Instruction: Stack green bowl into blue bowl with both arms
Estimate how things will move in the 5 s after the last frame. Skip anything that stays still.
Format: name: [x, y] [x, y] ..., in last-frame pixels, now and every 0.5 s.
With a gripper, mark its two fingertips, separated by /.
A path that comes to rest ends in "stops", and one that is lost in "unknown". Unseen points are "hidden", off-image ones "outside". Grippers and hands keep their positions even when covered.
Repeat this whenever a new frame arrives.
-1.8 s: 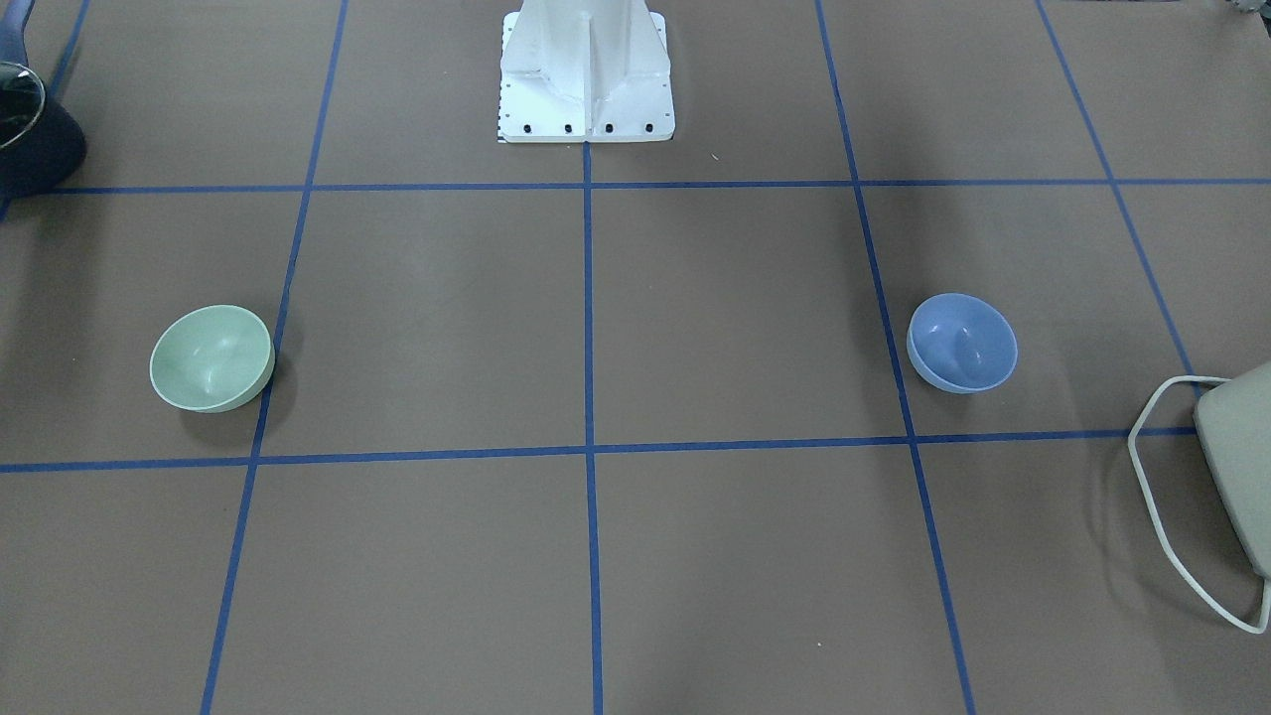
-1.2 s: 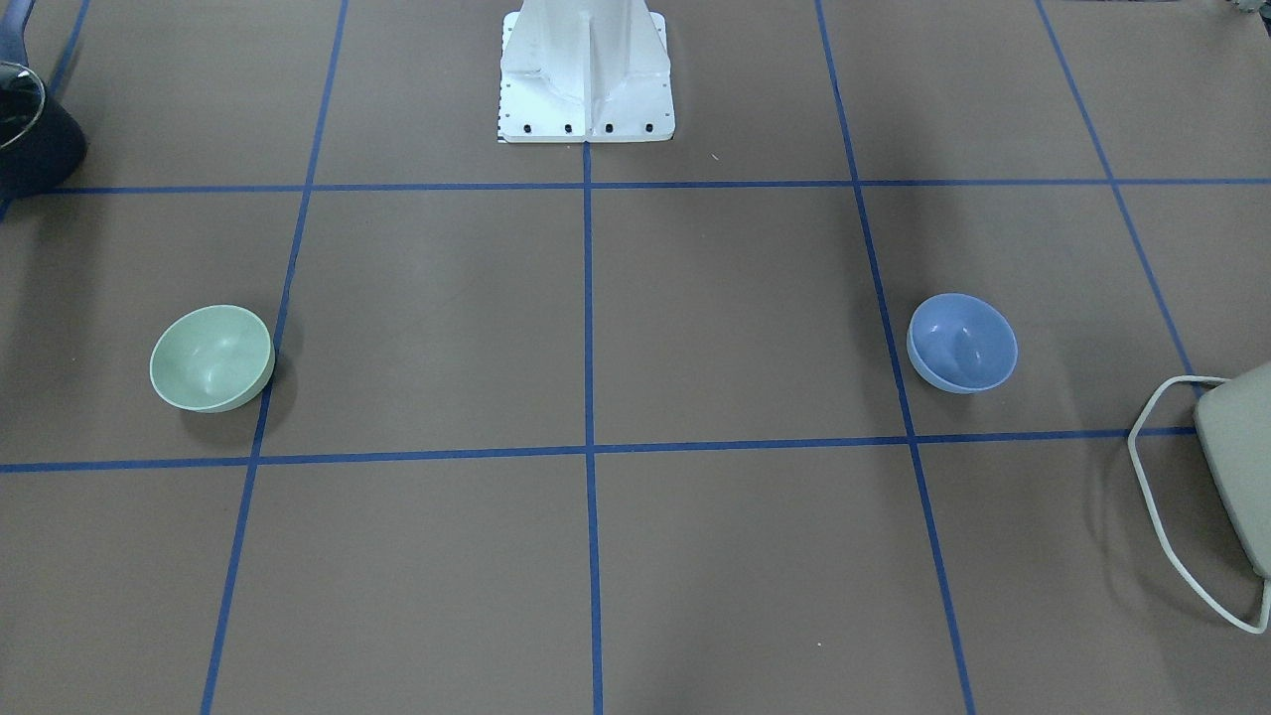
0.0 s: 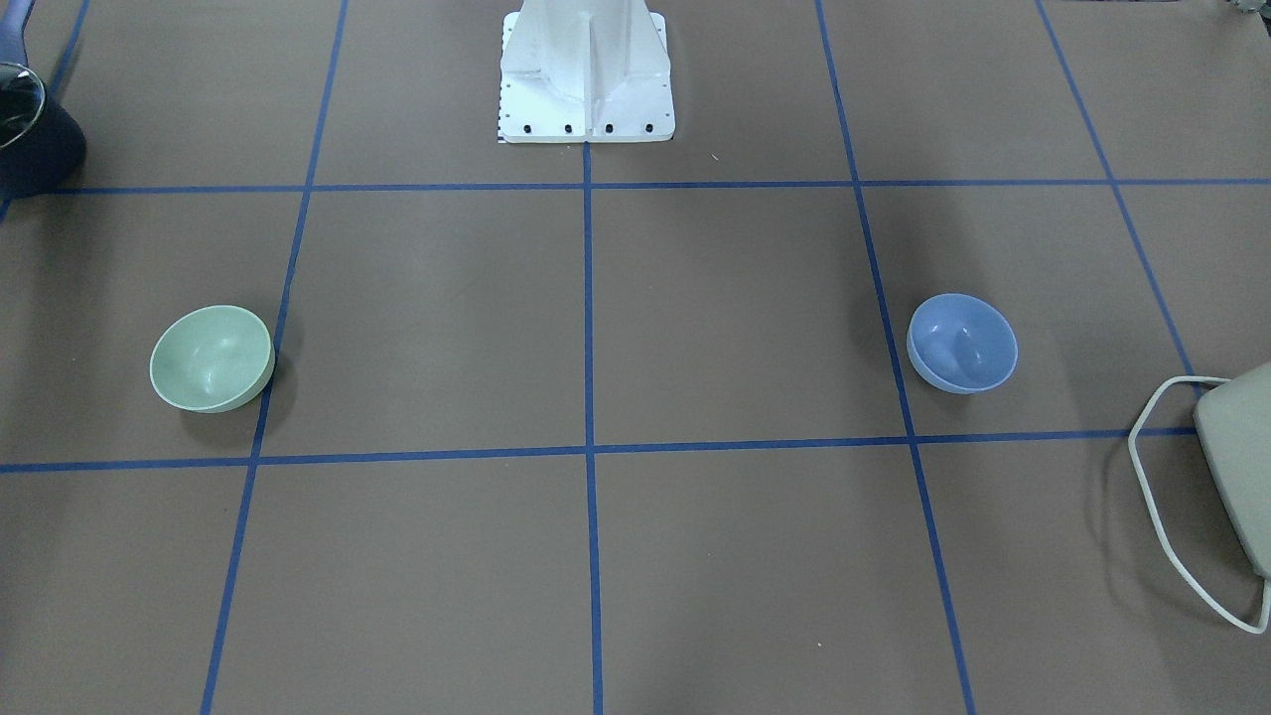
blue bowl: [961, 344] [961, 344] [961, 344] [941, 344] [904, 344] [861, 343] [701, 322] [601, 311] [592, 312] stops
robot's left gripper: outside [1236, 357]/[1158, 324] [1072, 366]/[1003, 347] [1014, 367]/[970, 354] [955, 363]/[953, 362] [832, 362]/[829, 362] [684, 331]/[681, 330] [634, 326]/[631, 326] [635, 330]/[627, 328] [690, 333]/[624, 318] [908, 351]/[831, 325]
robot's right gripper: outside [23, 336]/outside [81, 346]/outside stops

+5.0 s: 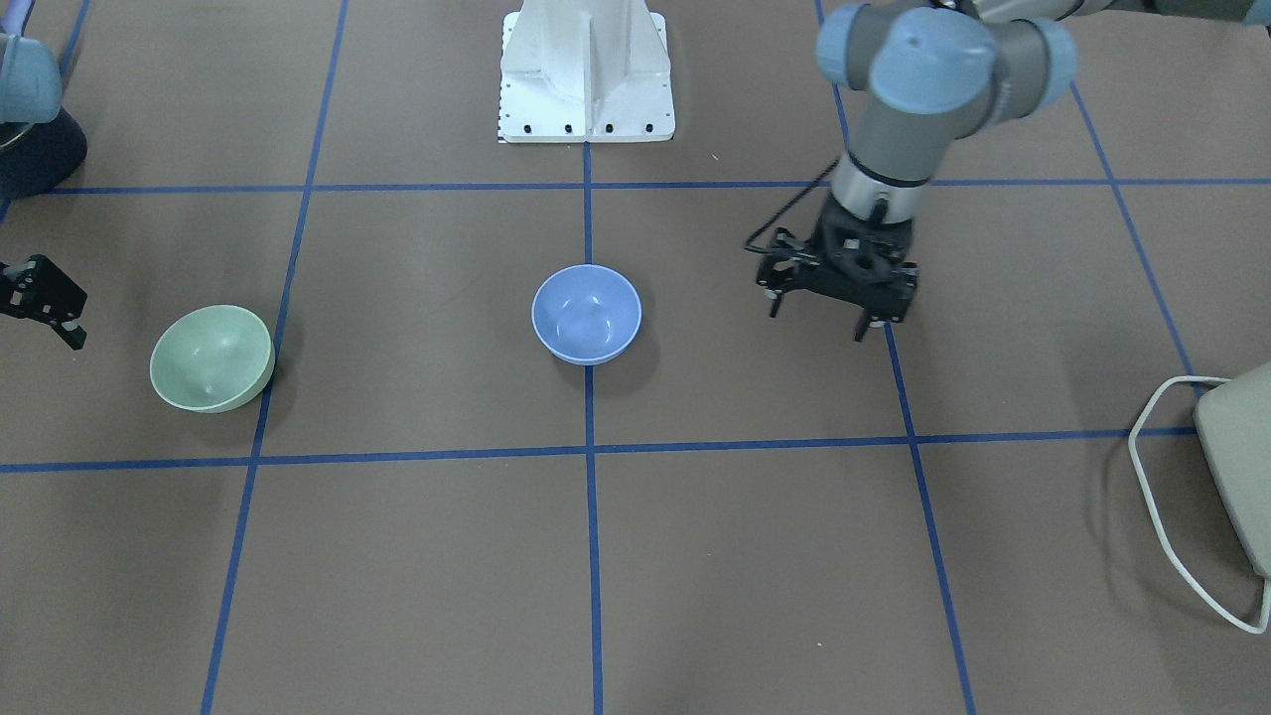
green bowl: [213, 360] [213, 360] [213, 360] [213, 359] [213, 357] [214, 355] [235, 352] [328, 348] [421, 338] [512, 326] [596, 314]
robot's left gripper: [881, 348]/[805, 323] [1222, 364]/[1130, 328] outside outside outside outside outside stops
robot's right gripper: [80, 345]/outside [80, 344]/outside [99, 339]/[8, 354] [154, 339]/[70, 359] [188, 358]/[118, 381] [169, 372]/[160, 376] [177, 371]/[173, 372] [261, 372]/[258, 373] [428, 331]/[424, 331] [542, 310]/[539, 310] [544, 315]/[541, 315]

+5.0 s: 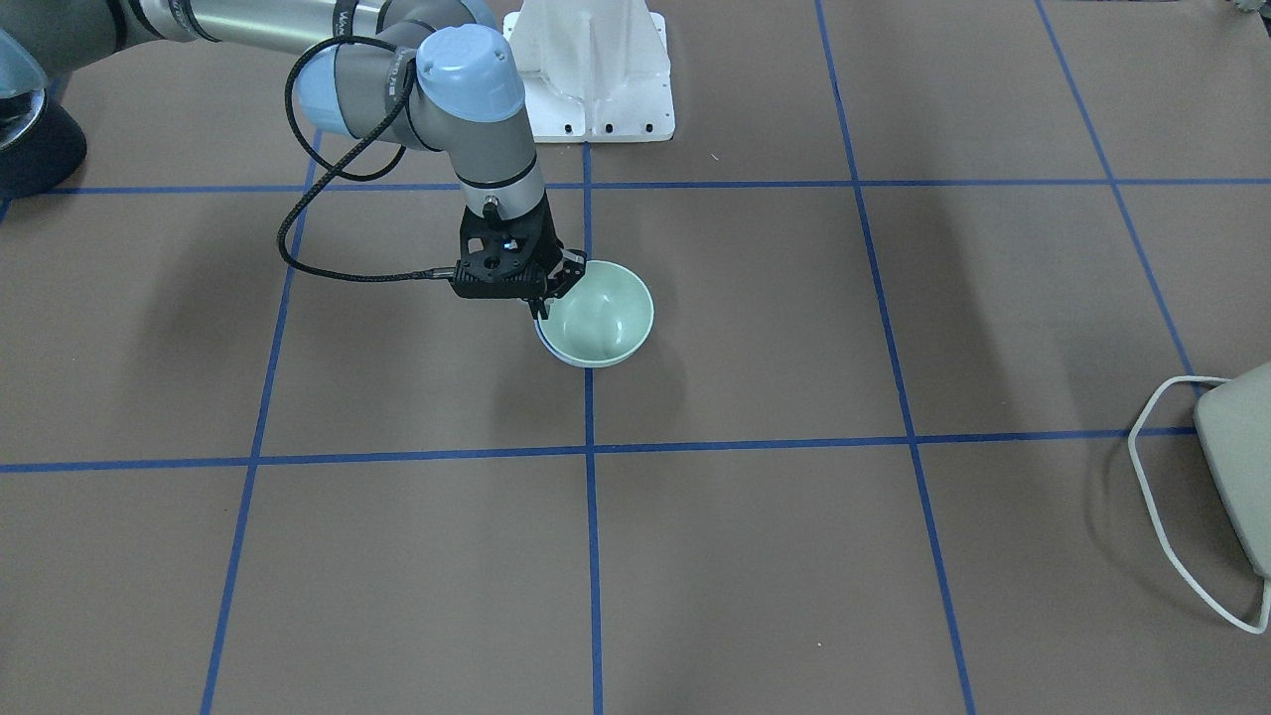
robot's right gripper: [546, 315]/[543, 315] [534, 314]/[531, 314] [540, 308]/[537, 308] [544, 305]/[541, 305] [544, 306]/[541, 306] [545, 306]/[537, 306] [542, 327]/[505, 327] [396, 402]/[309, 407] [76, 418]/outside outside outside

